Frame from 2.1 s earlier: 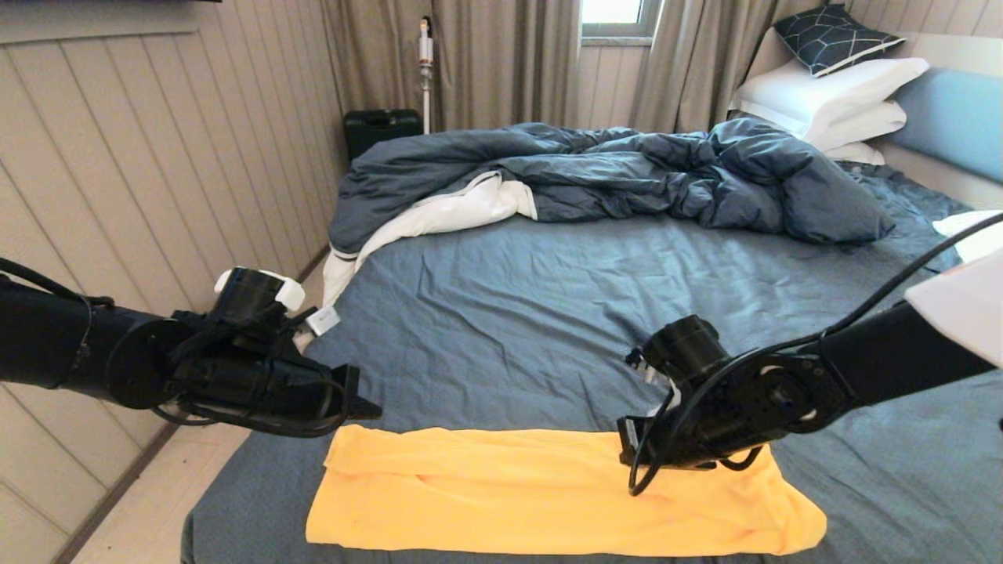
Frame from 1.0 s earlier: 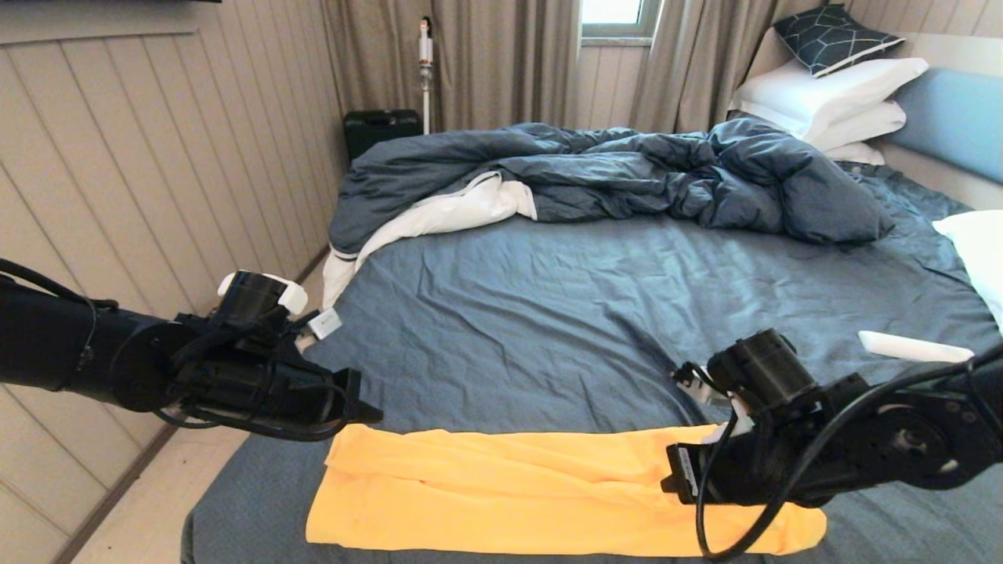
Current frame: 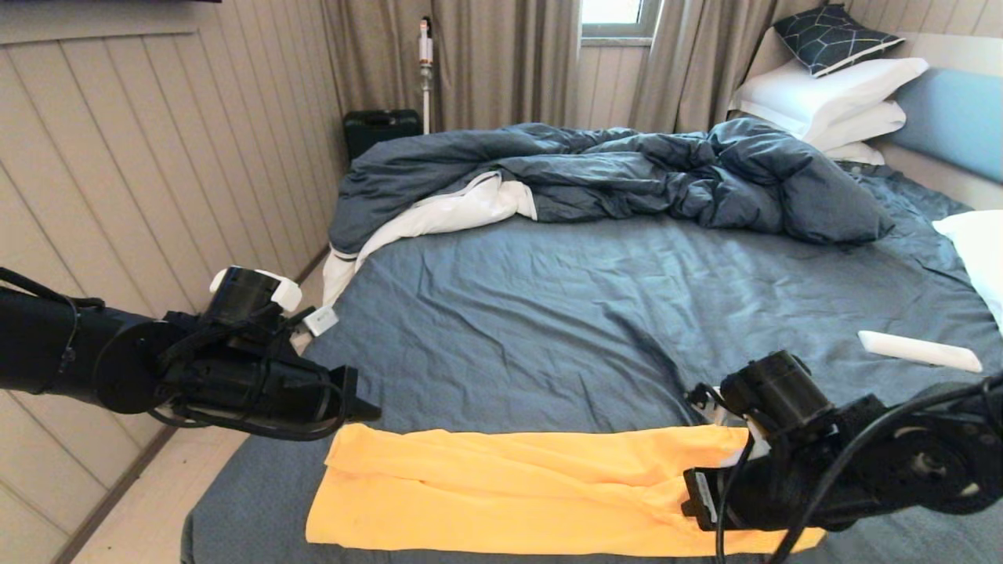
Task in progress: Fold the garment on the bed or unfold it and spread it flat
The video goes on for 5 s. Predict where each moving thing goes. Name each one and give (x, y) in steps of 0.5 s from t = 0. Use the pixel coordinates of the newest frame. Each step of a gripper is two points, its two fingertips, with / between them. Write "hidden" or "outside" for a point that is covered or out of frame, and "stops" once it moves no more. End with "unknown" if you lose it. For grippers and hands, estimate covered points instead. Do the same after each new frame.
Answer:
robot's left gripper: (375, 419)/(376, 418) (377, 414)/(378, 413) (376, 413)/(377, 412) (376, 413)/(377, 412) (373, 413)/(374, 413) (376, 413)/(377, 413) (376, 415)/(378, 415) (377, 416)/(378, 416) (379, 418)/(380, 417) (388, 392)/(389, 392) (395, 371)/(397, 371)
robot's right gripper: (687, 510)/(689, 510) (662, 464)/(664, 463) (585, 460)/(587, 460) (541, 476)/(543, 476) (525, 460)/(527, 459) (517, 453)/(519, 452) (491, 456)/(493, 456) (485, 487)/(487, 486) (492, 495)/(494, 494) (519, 422)/(522, 421) (649, 392)/(652, 392)

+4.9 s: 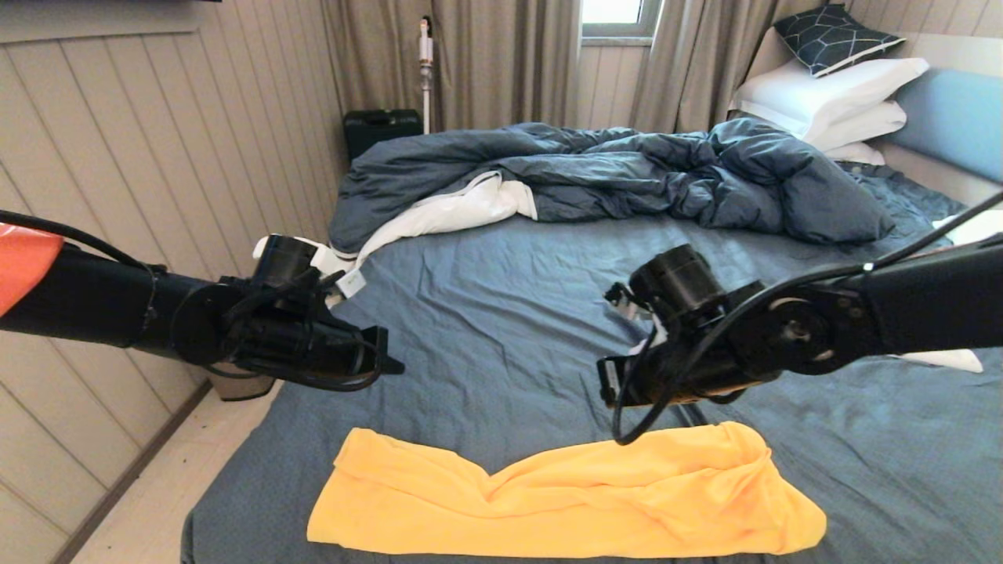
yellow garment: (569, 498) (569, 498) (569, 498) (569, 498) (569, 498) (569, 498) (579, 493) (590, 487) (642, 473) (726, 456) (772, 448)
robot's left gripper: (398, 372)/(399, 372) (373, 363)/(374, 363) (320, 382)/(321, 381) (294, 398)/(296, 397) (297, 396)/(298, 395) (298, 402)/(300, 401) (301, 406)/(302, 405) (300, 405)/(302, 405) (304, 402)/(305, 401) (313, 399)/(315, 399) (320, 396)/(321, 395)
robot's right gripper: (609, 394)/(611, 394) (720, 399)/(747, 400) (791, 448)/(837, 448) (787, 473)/(838, 475) (744, 481)/(791, 480) (714, 483)/(760, 480) (730, 481)/(747, 480) (753, 459)/(756, 459) (804, 427)/(807, 428) (882, 405)/(886, 406) (926, 392)/(931, 393)

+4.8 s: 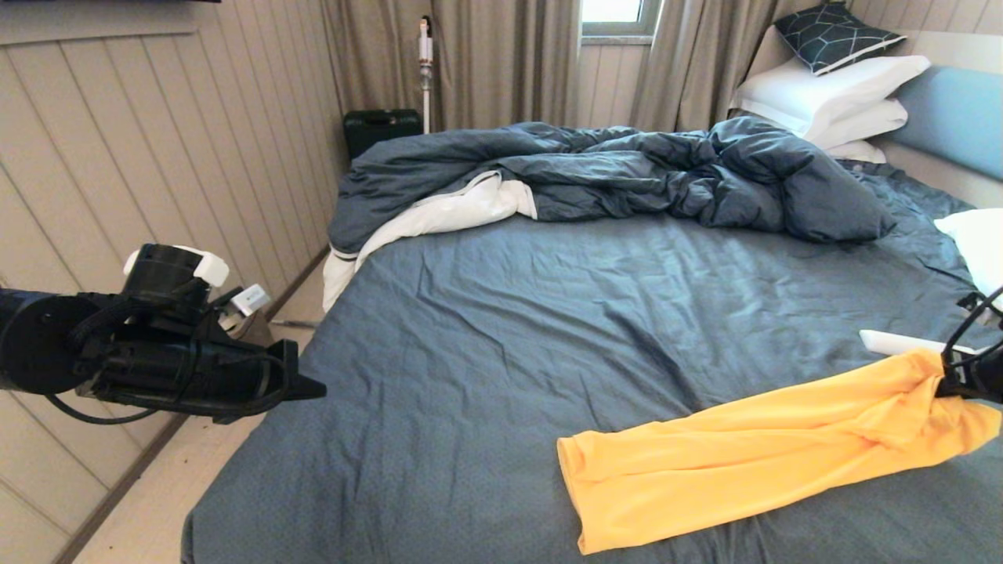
yellow garment: (771, 450) (772, 444) (741, 452) (702, 463) (692, 466) (689, 472) stops
robot's left gripper: (319, 396)/(320, 396) (320, 397)/(321, 396) (321, 401)/(322, 400) (324, 407)/(325, 407) (326, 411)/(328, 410) (331, 414)/(332, 414) (332, 416)/(333, 415) (335, 421)/(336, 421) (335, 423)/(336, 423) (340, 428)/(341, 427) (330, 411)/(332, 411)
robot's right gripper: (917, 395)/(922, 396) (898, 377)/(902, 379) (769, 365)/(773, 366) (692, 402)/(695, 402) (647, 428)/(650, 427) (620, 443)/(648, 430) (632, 434)/(670, 419) (648, 449)/(649, 448) (603, 474)/(604, 473) (580, 480)/(582, 479) (613, 421)/(615, 420)

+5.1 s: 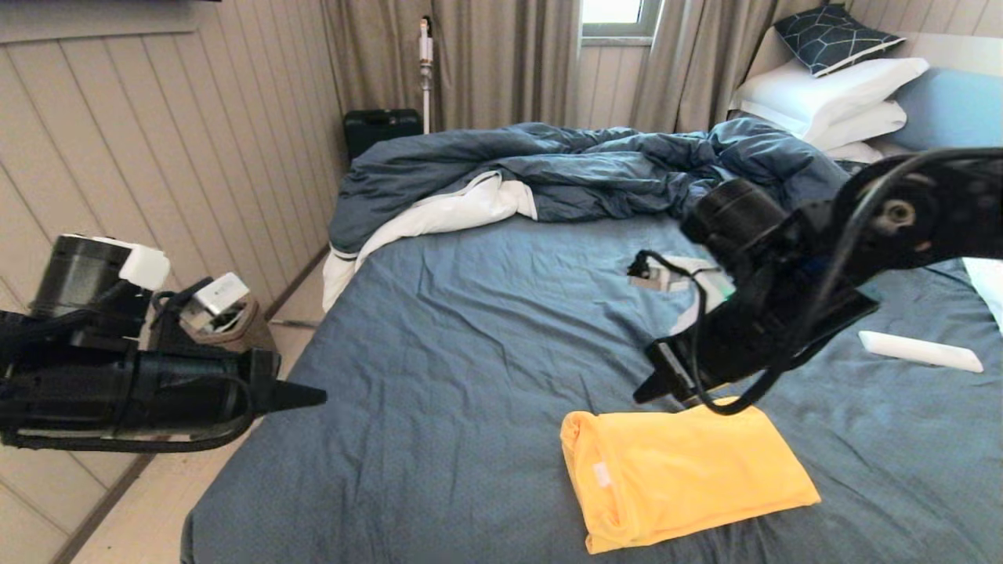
robot's left gripper: (319, 402)/(320, 402) (169, 398)/(171, 397) outside outside outside outside outside outside stops
robot's right gripper: (640, 401)/(641, 401) (807, 392)/(809, 391) outside outside outside outside outside stops

